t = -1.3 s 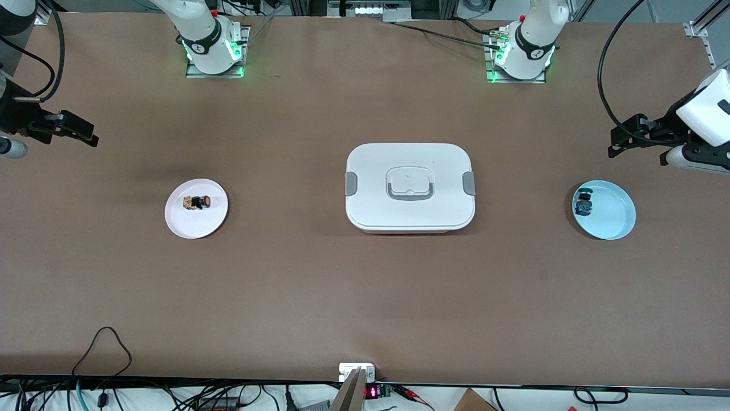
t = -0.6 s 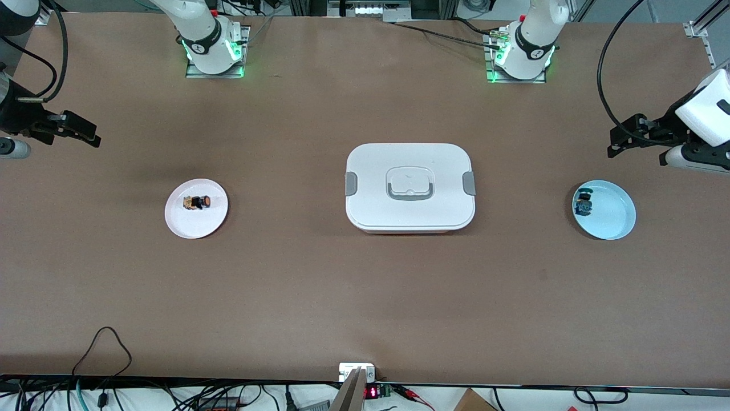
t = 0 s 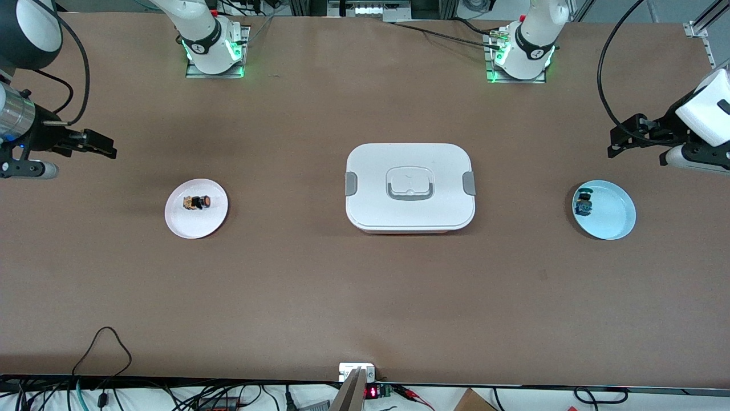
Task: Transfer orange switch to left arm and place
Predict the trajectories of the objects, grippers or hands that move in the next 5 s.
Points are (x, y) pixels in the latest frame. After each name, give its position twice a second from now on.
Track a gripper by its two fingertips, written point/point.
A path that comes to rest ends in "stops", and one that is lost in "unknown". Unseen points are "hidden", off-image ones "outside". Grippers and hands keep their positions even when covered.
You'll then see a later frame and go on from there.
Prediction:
robot's right gripper: (73, 153)/(113, 155) (101, 174)/(141, 173) (121, 188)/(158, 187) (146, 191)/(179, 190) (169, 194)/(199, 193) (181, 200)/(210, 197) (181, 202)/(210, 197) (178, 202)/(208, 198) (181, 204)/(210, 199) stops

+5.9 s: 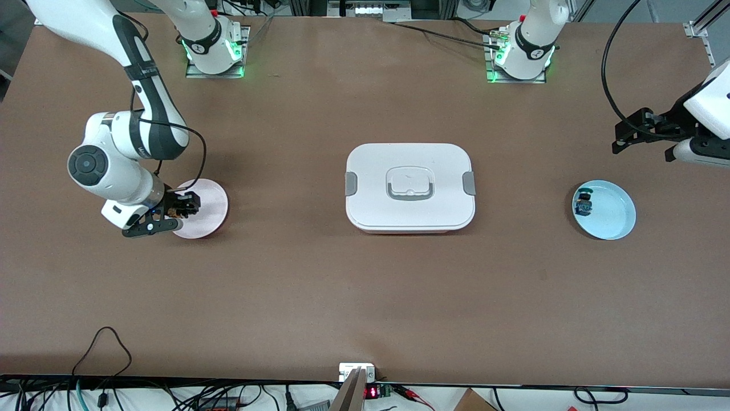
orange and black switch: (185, 208) (179, 217) (183, 222) (208, 218) (249, 198) (306, 169) (353, 150) (382, 145) (398, 139) (415, 133) (419, 136)
robot's left gripper: (615, 150)/(664, 157) (615, 149)/(664, 157) (618, 150)/(666, 157) (618, 149)/(666, 157) (616, 150)/(664, 157) (594, 172)/(635, 177) (575, 159)/(611, 166) (574, 123)/(567, 133) (525, 138)/(505, 155) (440, 135)/(432, 149) (416, 119)/(414, 129)
robot's right gripper: (170, 213)/(194, 209) (163, 225)/(189, 219) (166, 231)/(192, 221) (200, 230)/(224, 213) (237, 216)/(255, 188) (302, 189)/(313, 156) (359, 169)/(363, 134) (387, 165)/(389, 128) (410, 155)/(410, 118) (422, 152)/(422, 114) (425, 154)/(425, 117)

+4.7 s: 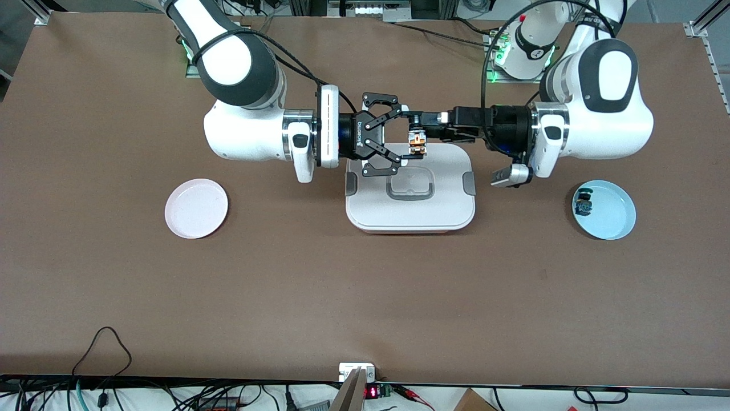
orange and black switch: (417, 135) (420, 136) (430, 137) (487, 137) (580, 139) (623, 157) (618, 186) (615, 203) stops
robot's left gripper: (423, 120)/(420, 132) (411, 124)/(411, 130) (414, 127)/(413, 131) (481, 127)/(479, 131) (572, 128)/(580, 130) (613, 155)/(629, 155) (610, 182)/(625, 183) (607, 199)/(621, 201) (601, 202)/(632, 208) (624, 182)/(664, 189) (630, 162)/(675, 173)
robot's right gripper: (424, 154)/(424, 117) (425, 155)/(425, 117) (427, 156)/(428, 118) (421, 163)/(423, 113) (394, 182)/(398, 131) (315, 217)/(319, 169) (256, 225)/(263, 182) (219, 219)/(237, 193) (166, 200)/(199, 192) (90, 187)/(133, 186) (51, 175)/(95, 176)

